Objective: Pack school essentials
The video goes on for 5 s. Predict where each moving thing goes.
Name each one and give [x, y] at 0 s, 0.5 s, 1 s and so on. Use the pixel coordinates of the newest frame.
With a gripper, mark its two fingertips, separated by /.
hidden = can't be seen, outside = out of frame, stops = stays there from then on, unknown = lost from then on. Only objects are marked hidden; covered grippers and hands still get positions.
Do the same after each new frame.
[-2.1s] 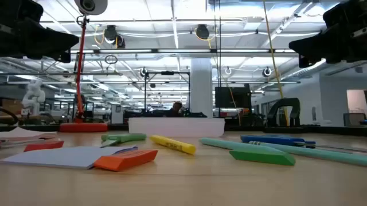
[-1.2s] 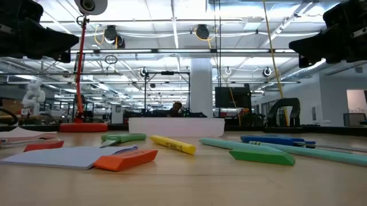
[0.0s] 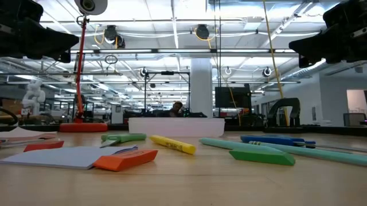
robot's left gripper: [77, 40]/[74, 39] [77, 40]/[74, 39] [77, 40]/[74, 39] [77, 40]/[74, 39] [77, 40]/[74, 39] [77, 40]/[74, 39] [77, 40]/[74, 39] [77, 39]/[75, 38] [77, 38]/[75, 37] [80, 33]/[78, 31] outside
robot's right gripper: [292, 51]/[292, 51] [292, 51]/[292, 51] [292, 51]/[292, 51] [292, 49]/[292, 49] [291, 36]/[291, 36] [282, 9]/[282, 9] outside outside outside outside outside

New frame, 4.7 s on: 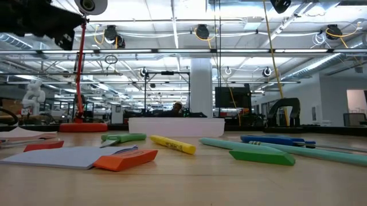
blue-handled scissors: [291, 142] [291, 142] [291, 142] [291, 142] [291, 142] [291, 142] [291, 142] [291, 142] [292, 142] [295, 142] [292, 127]
robot's left gripper: [84, 19]/[82, 17] outside outside outside outside [119, 5]/[117, 3] [119, 4]/[117, 2] stops
robot's right gripper: outside outside [248, 8]/[248, 8] [251, 19]/[251, 19] [261, 73]/[260, 73] [266, 109]/[261, 107] [266, 122]/[261, 119] [268, 128]/[262, 125] [272, 137]/[266, 134] [273, 141]/[272, 140] [267, 125]/[266, 125]

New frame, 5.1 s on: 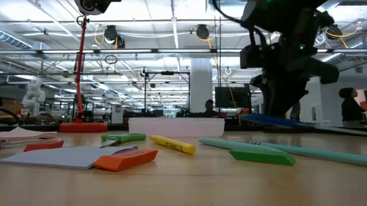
blue-handled scissors: [291, 124] [257, 89] [245, 60] [239, 34] [241, 21] [241, 21] [238, 22] [220, 16] [192, 53] [185, 74] [178, 89]
robot's left gripper: outside [138, 1]/outside [178, 22]/[177, 14] [202, 32]/[205, 24] [226, 36]/[233, 28] [231, 48]/[242, 43] [235, 47]/[236, 46] [209, 40]/[209, 40] [172, 73]/[172, 73] [163, 95]/[163, 95] [159, 107]/[159, 107]
robot's right gripper: [267, 119]/[265, 119] [248, 80]/[248, 79] [243, 49]/[244, 48] [255, 13]/[256, 12] [257, 4]/[258, 2] [256, 3]/[258, 1] [256, 3]/[258, 1] outside outside outside outside

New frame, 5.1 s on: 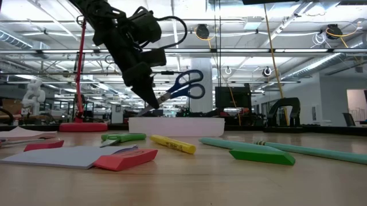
blue-handled scissors: [176, 92] [181, 108] [182, 109] hidden hidden hidden hidden hidden hidden hidden hidden
green-handled scissors: [119, 139] [119, 139] [119, 139] [119, 139] [119, 139] [119, 139] [119, 139] [119, 139] [112, 139] [98, 140] [90, 132]
pale lavender notepad: [67, 157] [67, 157] [67, 157] [67, 157] [67, 157] [67, 157] [67, 157] [67, 157] [68, 156] [58, 153] [56, 149]
red eraser: [44, 147] [44, 147] [44, 147] [44, 147] [44, 147] [44, 147] [44, 147] [44, 147] [44, 147] [25, 147] [8, 146]
robot's left gripper: [157, 108]/[157, 109] [160, 107]/[160, 107] [161, 106]/[162, 106] [166, 113]/[167, 113] [154, 77]/[154, 76] [130, 68]/[130, 66] [116, 84]/[118, 81] [103, 124]/[111, 123] [97, 138]/[105, 139] [100, 143]/[105, 145] [105, 138]/[107, 139]
robot's right gripper: outside outside outside [244, 0]/outside outside outside outside outside/[243, 4] outside/[240, 9] stops

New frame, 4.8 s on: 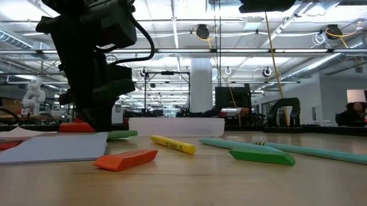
green-handled scissors: [91, 137] [89, 122] [110, 76] [135, 54] [144, 58] [152, 64] [158, 66] [164, 66] [167, 65] [169, 66] [175, 78]
robot's left gripper: [105, 141]/[106, 142] [115, 127]/[115, 127] [141, 77]/[142, 76] [163, 39]/[163, 38] [164, 46]/[164, 46] [171, 49]/[171, 50] [176, 49]/[176, 50] [176, 48]/[177, 49] [175, 46]/[180, 47] [165, 25]/[171, 27] [162, 19]/[169, 18]
robot's right gripper: outside/[240, 9] outside/[241, 9] [235, 1]/[239, 15] [196, 2]/[204, 26] [182, 20]/[191, 42] [181, 27]/[191, 47] [185, 41]/[194, 55] [188, 47]/[190, 50] [188, 48]/[190, 50] [189, 49]/[190, 51] [197, 62]/[198, 63]

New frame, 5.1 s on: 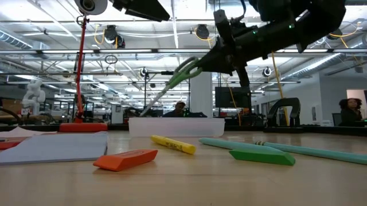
green-handled scissors: [176, 80] [174, 91] [172, 104] [172, 114] [175, 125] [176, 130] stops
robot's left gripper: [162, 19]/[169, 19] [164, 19]/[172, 17] [164, 19]/[172, 17] [165, 19]/[172, 16] [166, 19]/[172, 16] [162, 26]/[168, 23] [141, 32]/[139, 23] [58, 40]/[21, 17] outside outside outside
robot's right gripper: [198, 64]/[199, 65] [194, 76]/[195, 77] [193, 85]/[196, 89] [197, 94]/[203, 101] [199, 99]/[206, 106] [201, 78]/[207, 85] [222, 48]/[225, 57] [230, 45]/[232, 54] stops

